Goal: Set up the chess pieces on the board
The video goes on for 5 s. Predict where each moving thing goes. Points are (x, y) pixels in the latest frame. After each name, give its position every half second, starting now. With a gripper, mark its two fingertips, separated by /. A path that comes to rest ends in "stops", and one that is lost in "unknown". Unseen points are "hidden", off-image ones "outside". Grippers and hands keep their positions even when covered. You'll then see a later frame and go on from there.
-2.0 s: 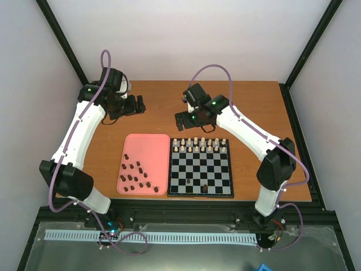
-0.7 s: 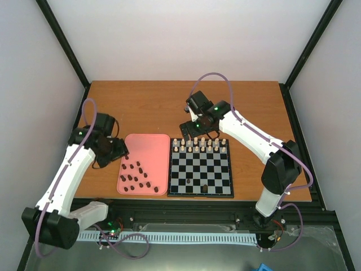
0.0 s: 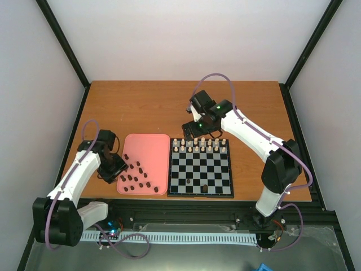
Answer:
dark chess piece: (122, 178) (122, 178) (122, 178) (122, 178) (122, 175) (131, 156) (172, 167) (194, 178) (196, 184) (197, 188) (196, 189)
robot's left gripper: (117, 179)/(126, 171) (121, 180)/(127, 174) (121, 181)/(125, 175) (121, 180)/(124, 176) (122, 175)/(123, 174) (128, 157)/(129, 156) (177, 163)/(179, 163) (194, 178)/(196, 178) (197, 184)/(198, 185) (196, 187)/(197, 188) (196, 188)/(197, 189)
robot's right gripper: (185, 136)/(204, 130) (187, 139)/(205, 133) (187, 139)/(206, 134) (187, 141)/(205, 135) (187, 141)/(205, 135) (190, 138)/(208, 133) (200, 135)/(220, 132) (217, 139)/(238, 139) (221, 142)/(242, 143) (221, 143)/(242, 144) (221, 145)/(242, 146)

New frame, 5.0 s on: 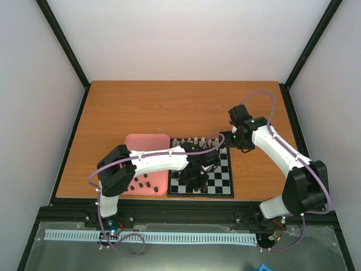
robot's left gripper: (196, 188)/(197, 189) (196, 188)/(197, 189) (195, 187)/(200, 190) (191, 181)/(201, 187) (163, 149)/(184, 155) (115, 144)/(137, 138) (104, 151)/(124, 141) (109, 151)/(127, 141) stops
robot's right gripper: (221, 144)/(242, 146) (222, 146)/(243, 147) (221, 146)/(242, 147) (221, 145)/(242, 147) (220, 144)/(240, 146) (195, 143)/(216, 139) (152, 182)/(167, 172) (151, 193)/(161, 186) (153, 191)/(161, 187) (155, 190)/(158, 189) (159, 174)/(162, 172)

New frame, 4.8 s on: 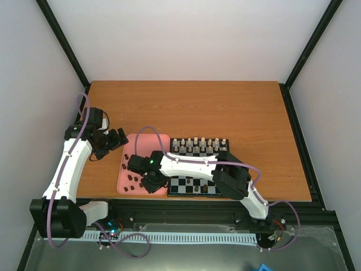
robot's right gripper: (154, 187)/(157, 186) (202, 162)/(205, 162) (217, 181)/(220, 181) (216, 186)/(219, 186) (218, 192)/(221, 192) (218, 190)/(221, 190) (218, 189)/(221, 189) (213, 188)/(223, 187) (209, 168)/(221, 168) (159, 164)/(170, 161) (144, 185)/(154, 180)

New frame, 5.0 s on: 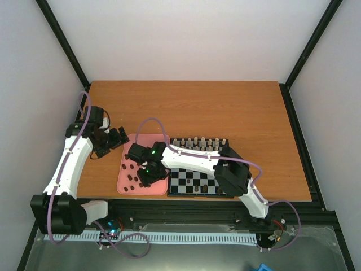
dark chess piece: (148, 185) (148, 185) (148, 185) hidden hidden hidden hidden hidden (180, 189) stops
robot's left gripper: (110, 150)/(129, 140) (109, 150)/(128, 140) (109, 150)/(128, 140) (109, 150)/(127, 140) (109, 150)/(128, 140) (109, 150)/(128, 140) (109, 150)/(128, 140) (109, 150)/(128, 140) (110, 150)/(129, 140) (110, 149)/(128, 139) (97, 136)/(116, 123)
robot's right gripper: (144, 185)/(153, 180) (144, 187)/(152, 183) (147, 186)/(150, 184) (149, 181)/(151, 180) (179, 188)/(182, 187) (179, 186)/(182, 185) (180, 189)/(183, 188) (179, 189)/(183, 188) (174, 185)/(181, 182) (150, 170)/(160, 166) (139, 164)/(149, 161)

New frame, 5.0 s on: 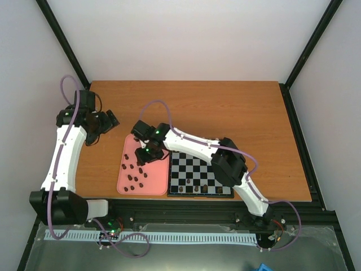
robot's left gripper: (97, 136)/(115, 123) (94, 137)/(112, 123) (95, 137)/(113, 123) (96, 138)/(114, 124) (96, 138)/(114, 124) (99, 137)/(117, 123) (102, 139)/(119, 125) stops
robot's right gripper: (139, 164)/(149, 161) (136, 170)/(145, 167) (137, 171)/(144, 169) (140, 172)/(143, 170) (140, 166)/(142, 165) (189, 157)/(191, 157) (212, 181)/(215, 181) (210, 185)/(212, 185) (209, 188)/(212, 188) stops

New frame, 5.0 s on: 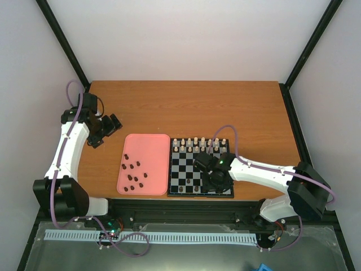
robot's left gripper: (103, 141)/(120, 127) (103, 141)/(120, 127) (104, 141)/(121, 127) (104, 140)/(121, 127) (100, 138)/(118, 124) (90, 132)/(108, 116) (80, 121)/(99, 104) (80, 121)/(99, 104) (81, 122)/(100, 105) (82, 122)/(101, 106) (86, 126)/(105, 110)
robot's right gripper: (210, 188)/(213, 188) (209, 188)/(215, 188) (208, 178)/(216, 178) (200, 169)/(208, 168) (147, 161)/(156, 157) (123, 170)/(132, 166) (124, 179)/(131, 175) (127, 179)/(133, 176) (128, 178)/(130, 177) (127, 172)/(129, 171) (177, 173)/(179, 173)

